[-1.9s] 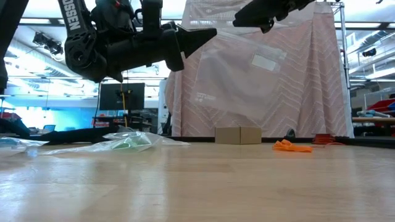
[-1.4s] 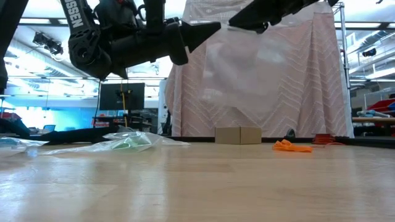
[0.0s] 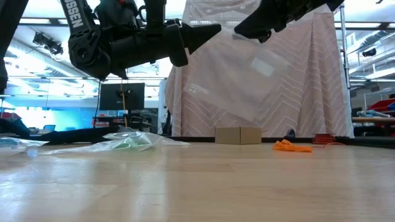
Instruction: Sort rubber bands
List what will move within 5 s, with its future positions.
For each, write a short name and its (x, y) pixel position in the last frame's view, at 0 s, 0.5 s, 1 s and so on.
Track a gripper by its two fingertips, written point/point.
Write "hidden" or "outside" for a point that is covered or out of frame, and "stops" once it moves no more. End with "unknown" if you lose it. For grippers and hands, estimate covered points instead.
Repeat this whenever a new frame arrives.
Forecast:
clear zip bag with white label: (236, 75) (215, 68) (222, 71) (232, 74) (240, 78) (246, 79) (228, 78) (230, 78) (241, 79) (244, 80) (245, 80)
robot's left gripper: (220, 26)/(220, 26) (220, 23)/(220, 23) (219, 13)/(219, 13) (221, 29)/(221, 29) (222, 26)/(222, 26) (222, 29)/(222, 29) (222, 27)/(222, 27) (221, 25)/(221, 25) (222, 28)/(222, 28) stops
robot's right gripper: (235, 32)/(233, 36) (235, 38)/(234, 41) (234, 43)/(234, 43) (239, 36)/(238, 36) (238, 30)/(237, 30) (236, 16)/(234, 17) (234, 32)/(233, 33) (233, 38)/(232, 38) (235, 39)/(233, 40) (240, 32)/(238, 32) (236, 33)/(234, 33)

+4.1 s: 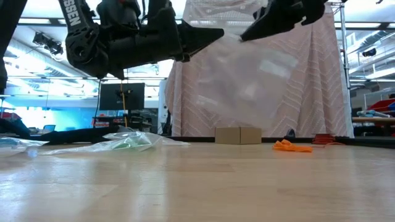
clear zip bag with white label: (244, 80) (244, 80) (245, 80) (246, 81) (245, 81) (235, 79) (224, 81) (218, 78) (217, 79) (230, 86) (246, 87)
robot's right gripper: (241, 39)/(239, 39) (238, 35)/(236, 35) (235, 29)/(233, 30) (236, 31)/(234, 32) (236, 31)/(235, 32) (236, 36)/(234, 37) (236, 42)/(235, 43) (237, 46)/(236, 46) (238, 44)/(236, 44) (238, 39)/(237, 40) (233, 10)/(231, 12)

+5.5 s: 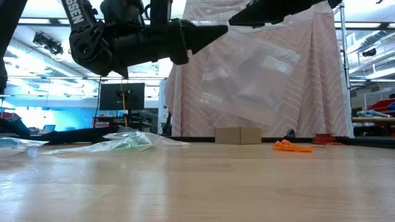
clear zip bag with white label: (248, 76) (248, 76) (245, 80) (242, 84) (245, 84) (244, 86) (232, 85) (247, 89) (243, 75) (246, 72) (249, 68)
robot's left gripper: (226, 28)/(226, 28) (226, 27)/(226, 27) (227, 30)/(227, 30) (227, 36)/(227, 36) (227, 36)/(227, 37) (227, 38)/(227, 38) (226, 33)/(226, 33) (230, 34)/(230, 34) (226, 30)/(226, 30) (226, 21)/(226, 21) (226, 20)/(226, 20)
robot's right gripper: (232, 21)/(230, 22) (234, 27)/(232, 28) (235, 32)/(233, 33) (239, 38)/(237, 39) (239, 38)/(237, 38) (239, 41)/(237, 42) (240, 42)/(238, 43) (239, 50)/(238, 50) (255, 21)/(253, 22) (264, 19)/(261, 21) (259, 30)/(255, 33)

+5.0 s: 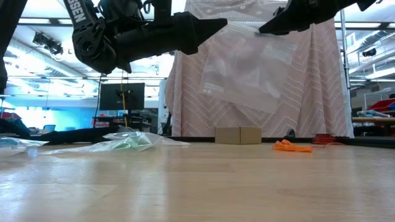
clear zip bag with white label: (249, 68) (247, 67) (244, 66) (250, 66) (258, 68) (254, 70) (246, 73) (246, 74) (246, 74) (245, 73) (252, 68)
robot's left gripper: (226, 20)/(226, 20) (225, 19)/(226, 19) (226, 17)/(226, 17) (237, 32)/(237, 32) (230, 37)/(230, 37) (225, 37)/(230, 36) (231, 36)/(234, 36) (227, 30)/(230, 29) (228, 29)/(230, 29) stops
robot's right gripper: (259, 30)/(255, 33) (257, 33)/(256, 33) (256, 32)/(256, 32) (249, 44)/(249, 44) (253, 38)/(253, 38) (254, 40)/(254, 40) (254, 41)/(254, 41) (255, 41)/(255, 41) (254, 41)/(254, 41) (254, 38)/(254, 38) (252, 34)/(252, 34)

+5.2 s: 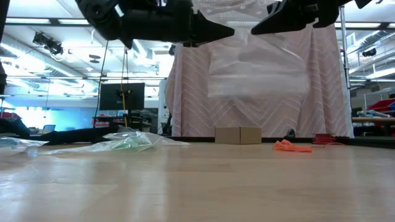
clear zip bag with white label: (257, 66) (257, 72) (256, 70) (254, 68) (252, 66) (248, 66) (247, 67) (246, 67) (245, 68) (243, 73) (243, 74)
robot's left gripper: (233, 31)/(233, 31) (236, 34)/(236, 34) (236, 31)/(236, 31) (237, 22)/(237, 22) (237, 24)/(237, 24) (237, 22)/(237, 22) (237, 21)/(237, 21) (236, 30)/(236, 30) stops
robot's right gripper: (252, 31)/(252, 31) (251, 36)/(251, 36) (251, 21)/(248, 26) (249, 27)/(247, 30) (248, 30)/(248, 30) (247, 31)/(247, 31) (242, 32)/(242, 32) (241, 24)/(241, 24) (242, 30)/(242, 30) (243, 35)/(243, 35) (240, 37)/(240, 37)

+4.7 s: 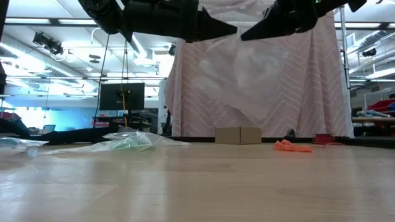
robot's left gripper: (236, 31)/(236, 31) (234, 38)/(235, 38) (233, 41)/(233, 41) (233, 38)/(233, 38) (234, 35)/(234, 35) (234, 34)/(234, 34) (233, 36)/(234, 36) (233, 39)/(233, 39) (237, 28)/(237, 28) (236, 30)/(237, 30) (233, 39)/(233, 39)

